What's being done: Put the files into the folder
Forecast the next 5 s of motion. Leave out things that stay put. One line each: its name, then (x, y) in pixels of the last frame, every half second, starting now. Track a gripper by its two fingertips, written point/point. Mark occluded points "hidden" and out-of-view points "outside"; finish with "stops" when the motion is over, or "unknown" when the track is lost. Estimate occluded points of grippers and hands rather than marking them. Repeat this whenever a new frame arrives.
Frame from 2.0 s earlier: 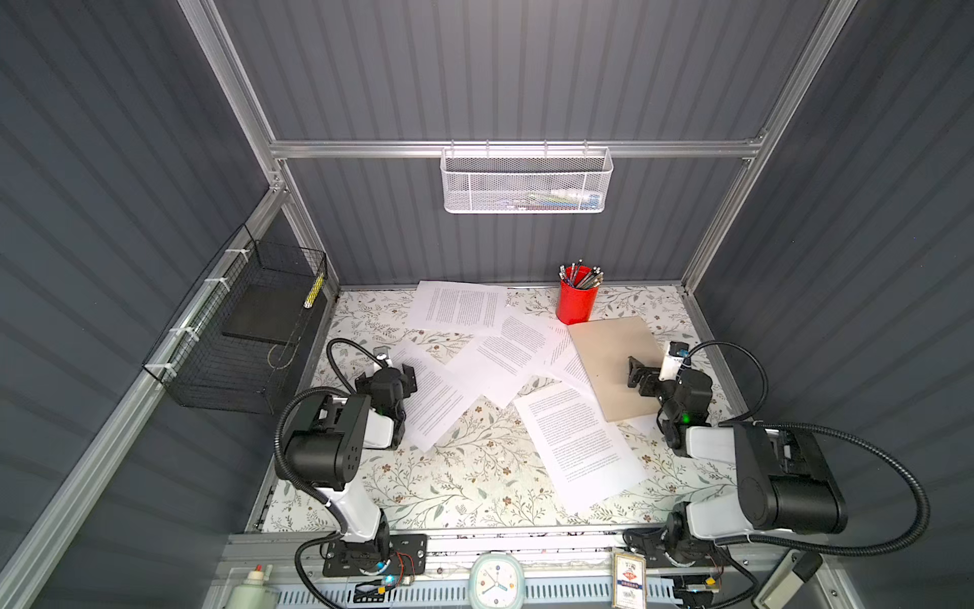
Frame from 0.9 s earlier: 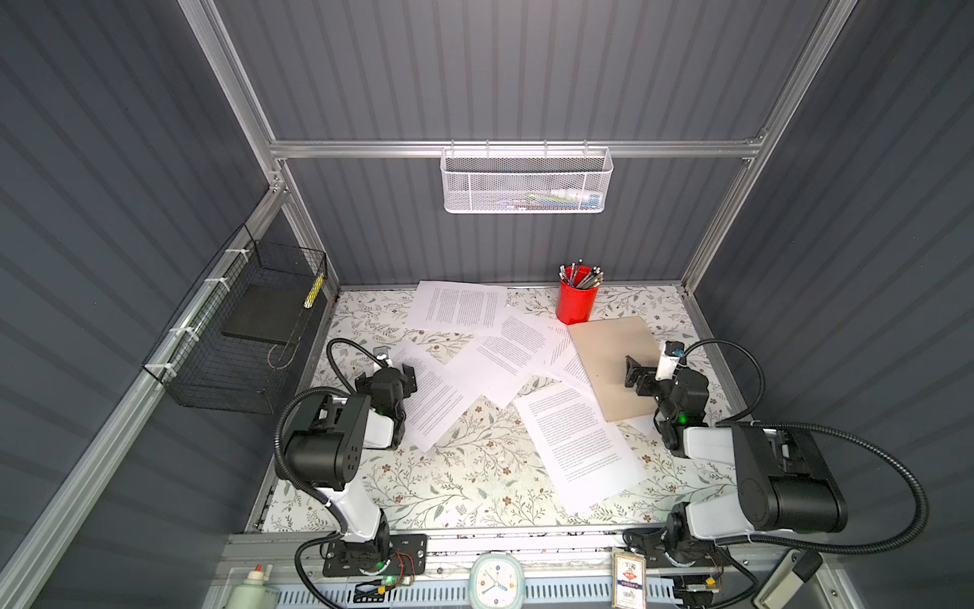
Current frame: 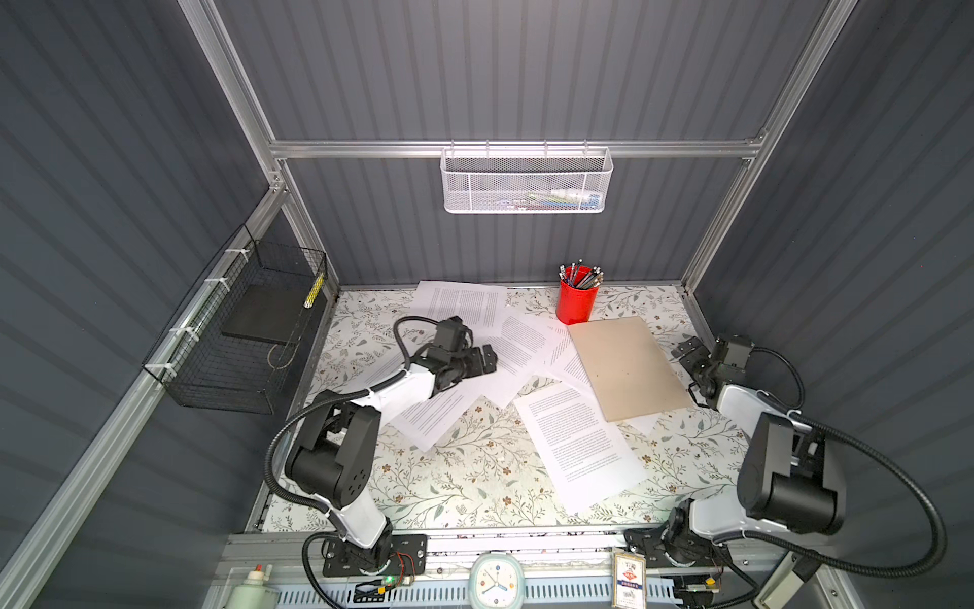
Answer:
tan folder: (627, 367) (627, 367) (627, 367) (614, 369) (593, 372) (588, 373) (589, 373) (589, 373) (588, 371) (589, 370) (602, 371)
printed paper sheet: (578, 443) (578, 443) (578, 443) (573, 443) (560, 443) stops
robot's left gripper: (465, 365)/(496, 357) (518, 378)/(547, 372) (526, 369)/(554, 360) (537, 372)/(561, 365) (545, 374)/(561, 369) (543, 381)/(552, 379) (545, 381)/(546, 380) (543, 378)/(544, 378) (542, 379)/(542, 379) (542, 379)/(542, 379) (535, 382)/(540, 380)
robot's right gripper: (681, 345)/(704, 372) (674, 352)/(688, 381) (664, 361)/(683, 390) (644, 364)/(660, 388) (621, 371)/(636, 394) (626, 368)/(641, 390) (624, 363)/(640, 385) (617, 363)/(634, 385) (611, 362)/(628, 383) (612, 352)/(615, 356) (625, 344)/(625, 344)

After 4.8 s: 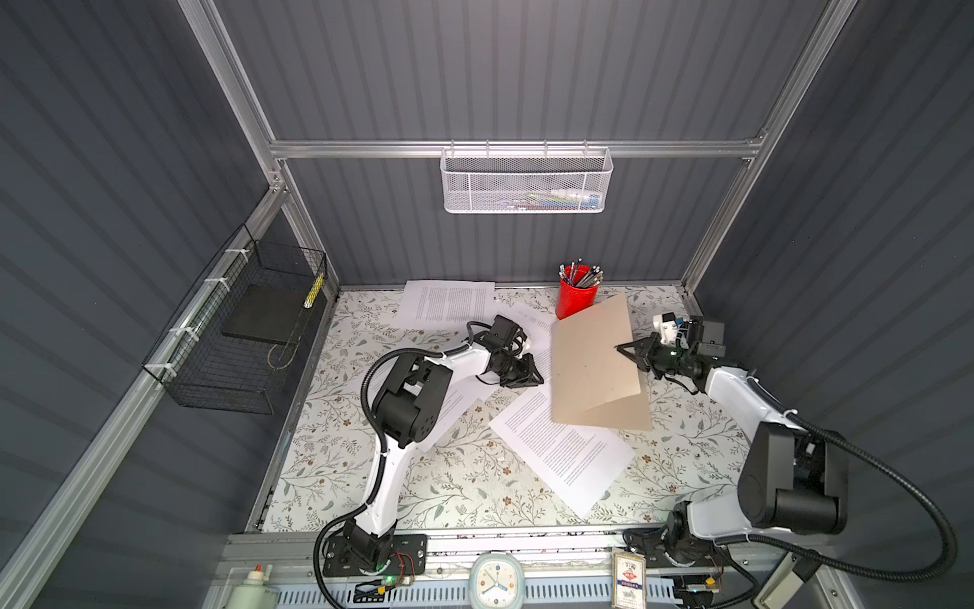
tan folder: (598, 370) (610, 373) (612, 375) (616, 373) (618, 371) (597, 380) (580, 390) (569, 399) (548, 405) (540, 408) (540, 408)
printed paper sheet: (562, 443) (565, 443) (583, 440) (596, 434) (602, 431) (604, 433) (609, 434) (618, 435) stops
robot's left gripper: (539, 382)/(543, 381) (520, 422)/(526, 420) (537, 433)/(544, 432) (587, 419)/(599, 418) (529, 409)/(550, 408) (485, 400)/(509, 395) (461, 394)/(486, 387) (449, 393)/(479, 383) (404, 368)/(434, 350) (455, 377)/(485, 369) (480, 413)/(509, 405)
robot's right gripper: (619, 348)/(619, 348) (629, 341)/(629, 341) (633, 342)/(633, 342) (649, 330)/(649, 330) (646, 332)/(646, 332) (630, 339)/(630, 339) (573, 361)/(573, 361) (541, 361)/(554, 361) (462, 380)/(476, 377) (542, 380)/(548, 381) (552, 412)/(555, 412)

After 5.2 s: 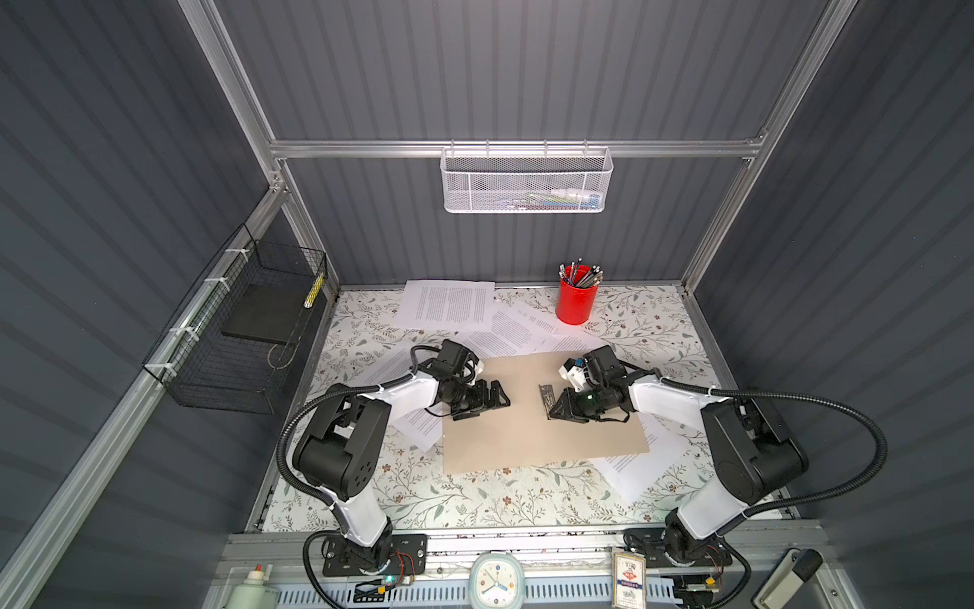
robot's left gripper: (481, 413)/(509, 405) (481, 413)/(509, 405) (482, 411)/(510, 404) (482, 408)/(510, 401) (483, 406)/(511, 400) (481, 403)/(510, 394) (406, 389)/(435, 368) (392, 437)/(417, 409) (398, 431)/(419, 402) (407, 427)/(423, 398) (410, 413)/(424, 386)
robot's right gripper: (550, 415)/(554, 416) (549, 419)/(550, 419) (550, 419)/(550, 419) (553, 416)/(553, 416) (553, 396)/(567, 400) (557, 405)/(575, 409) (553, 393)/(579, 397) (503, 402)/(521, 397) (475, 419)/(488, 414) (472, 426)/(483, 421) (471, 427)/(482, 423)

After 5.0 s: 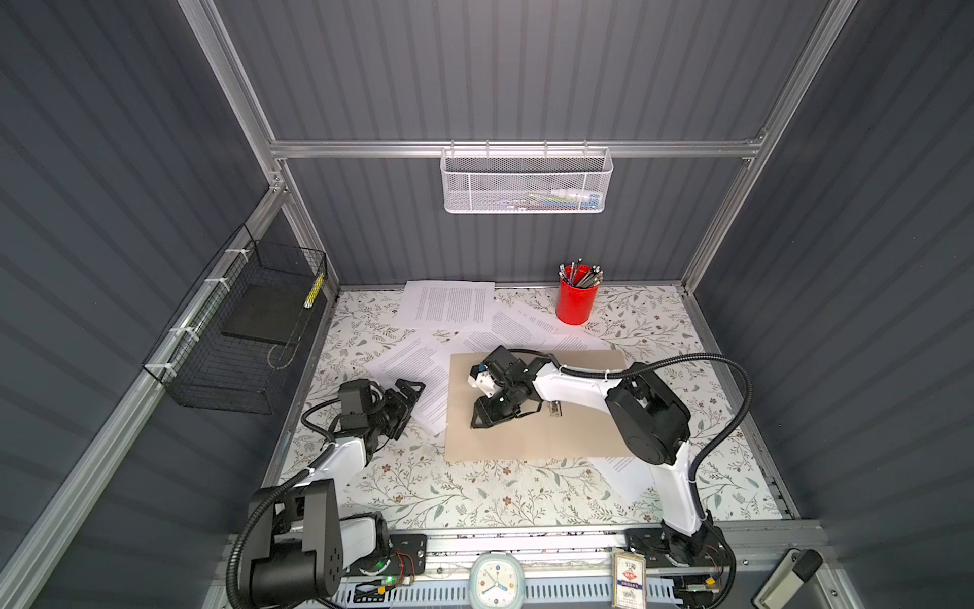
printed paper sheet: (425, 384) (425, 384) (415, 358) (405, 332) (517, 329) (549, 350) (551, 392) (543, 396) (542, 394) (543, 389) (543, 383)
robot's left gripper: (410, 413)/(424, 386) (415, 402)/(415, 402) (390, 383)/(390, 383) (406, 344)/(407, 344) (533, 338)/(534, 338) (523, 348)/(523, 348) (516, 386)/(516, 386) (495, 392)/(495, 392) stops
robot's right gripper: (471, 427)/(482, 423) (466, 428)/(480, 423) (488, 393)/(512, 381) (551, 360)/(576, 354) (593, 343)/(618, 349) (607, 352)/(632, 364) (596, 365)/(617, 379) (582, 386)/(600, 402) (567, 397)/(579, 407) (563, 403)/(566, 406) (568, 396)/(568, 396)

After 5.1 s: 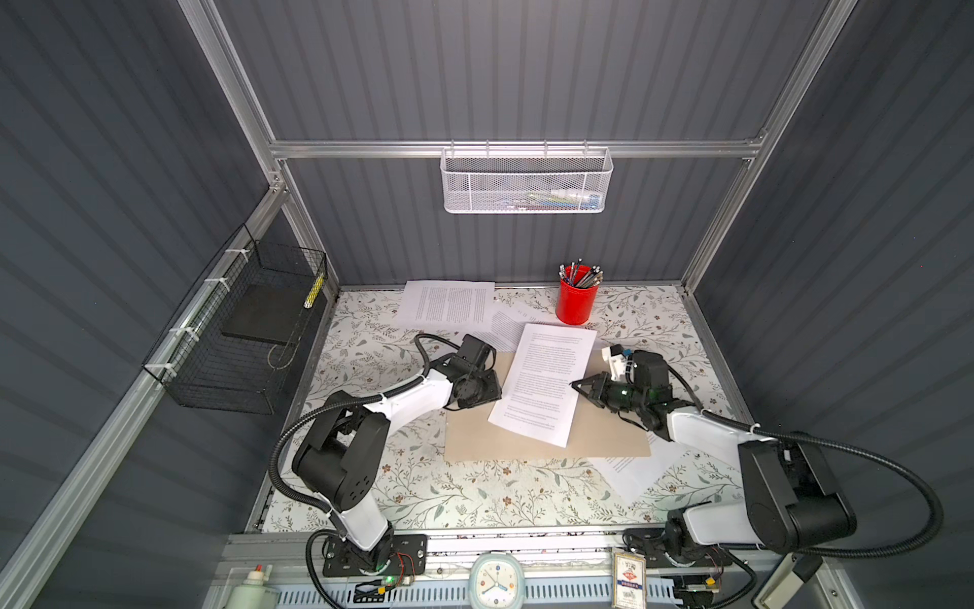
printed paper sheet: (543, 382) (566, 390) (586, 398) (598, 403) stops
robot's left gripper: (484, 395)/(500, 390) (462, 379)/(496, 373) (452, 383)/(488, 380) stops
robot's right gripper: (573, 386)/(573, 386) (591, 378)/(591, 378) (617, 393)/(617, 393) (627, 394)/(627, 394) (626, 394)/(626, 394) (622, 395)/(622, 395) (622, 394)/(622, 394) (625, 394)/(625, 394) (623, 393)/(623, 393) (619, 392)/(619, 392) (605, 391)/(635, 395)

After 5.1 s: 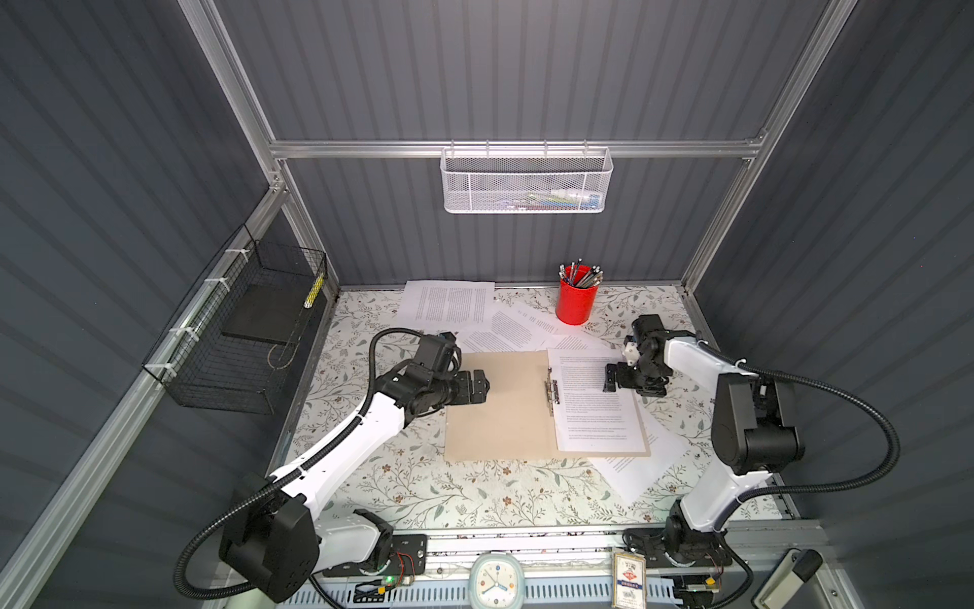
tan folder: (543, 403) (543, 403) (543, 403) (543, 403) (535, 404) (509, 409) (470, 417) stops
printed paper sheet: (595, 399) (595, 399) (595, 399) (594, 399) (587, 400) (562, 404) (524, 408) stops
robot's left gripper: (452, 388)/(487, 385) (495, 400)/(529, 404) (538, 391)/(563, 394) (539, 391)/(560, 393) (538, 392)/(554, 393) (504, 400)/(520, 400) (468, 409)/(485, 408) (468, 401)/(498, 400) (446, 412)/(467, 405) (475, 419)/(481, 415) (475, 398)/(480, 394)
robot's right gripper: (605, 389)/(638, 393) (627, 373)/(661, 385) (619, 375)/(645, 388) (620, 374)/(644, 392) (613, 373)/(633, 392) (597, 375)/(615, 392) (571, 375)/(589, 386) (524, 387)/(533, 388) (497, 406)/(504, 406) stops

